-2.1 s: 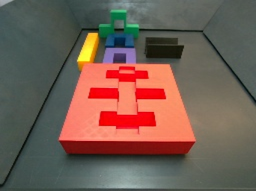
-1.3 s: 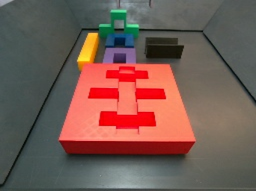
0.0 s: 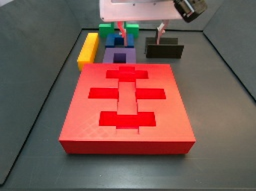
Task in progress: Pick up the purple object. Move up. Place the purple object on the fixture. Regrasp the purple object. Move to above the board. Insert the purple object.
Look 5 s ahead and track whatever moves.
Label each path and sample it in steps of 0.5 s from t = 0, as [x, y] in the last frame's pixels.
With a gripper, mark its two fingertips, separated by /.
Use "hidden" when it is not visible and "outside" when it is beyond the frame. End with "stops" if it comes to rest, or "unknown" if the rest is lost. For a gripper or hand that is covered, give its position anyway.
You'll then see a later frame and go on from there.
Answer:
purple U-shaped block: [120, 59] [120, 59] [120, 59] [120, 59] [120, 59] [120, 59] [121, 59] [120, 59] [120, 57] [121, 49] [127, 42]
gripper: [156, 43]/[126, 44] [144, 53]/[116, 53] [153, 57]/[125, 59] [145, 60]/[119, 61] [146, 62]/[120, 63] [146, 63]/[120, 64] [139, 63]/[127, 64] [138, 64]/[126, 64] [137, 64]/[125, 64] [137, 52]/[124, 52] [137, 49]/[125, 49]

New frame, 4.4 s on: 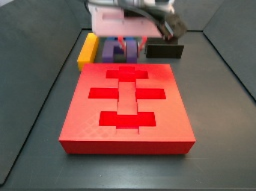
purple U-shaped block: [120, 51] [126, 43] [133, 36] [139, 29] [151, 23] [155, 21] [160, 24] [165, 28] [169, 34] [171, 36] [169, 38]
gripper: [138, 56]/[125, 56] [136, 51]/[124, 51] [145, 33]/[132, 33] [158, 23]/[144, 25] [171, 13]/[157, 15] [174, 12]/[160, 12] [179, 16]/[166, 17] [184, 21]/[171, 22] [188, 27]/[176, 28] [190, 29]/[178, 30] [199, 26]/[172, 28]

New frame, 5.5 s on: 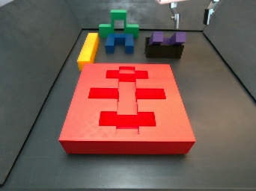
purple U-shaped block: [167, 41] [167, 41] [167, 41] [167, 41] [167, 41] [167, 41] [167, 41] [167, 41] [171, 39] stops
gripper: [206, 22]/[178, 27] [218, 13]/[188, 26] [221, 12]/[189, 19] [222, 13]/[190, 14] [216, 18]/[185, 17] [205, 25]/[177, 25] [199, 30]/[172, 30] [198, 34]/[172, 35] [197, 38]/[172, 38] [191, 38]/[180, 38] [190, 37]/[179, 37]

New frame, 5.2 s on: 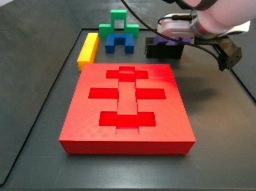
purple U-shaped block: [172, 39] [172, 37] hidden hidden hidden hidden hidden [97, 1] [114, 32] [129, 72] [141, 97]
gripper: [189, 38]/[178, 38] [189, 37]/[177, 37] outside outside outside outside outside outside [157, 6]/[127, 6] [169, 64]/[143, 64] [175, 90]/[151, 90]

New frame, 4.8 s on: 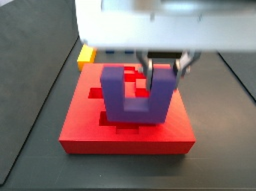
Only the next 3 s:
purple U-shaped block: [138, 96] [144, 99] [127, 97] [126, 98] [125, 99] [125, 99] [129, 99]
gripper: [172, 87]/[148, 86] [177, 88]/[153, 89] [161, 87]/[137, 87] [158, 91]/[134, 91] [158, 89]/[135, 89] [159, 89]/[135, 89] [164, 89]/[140, 89]

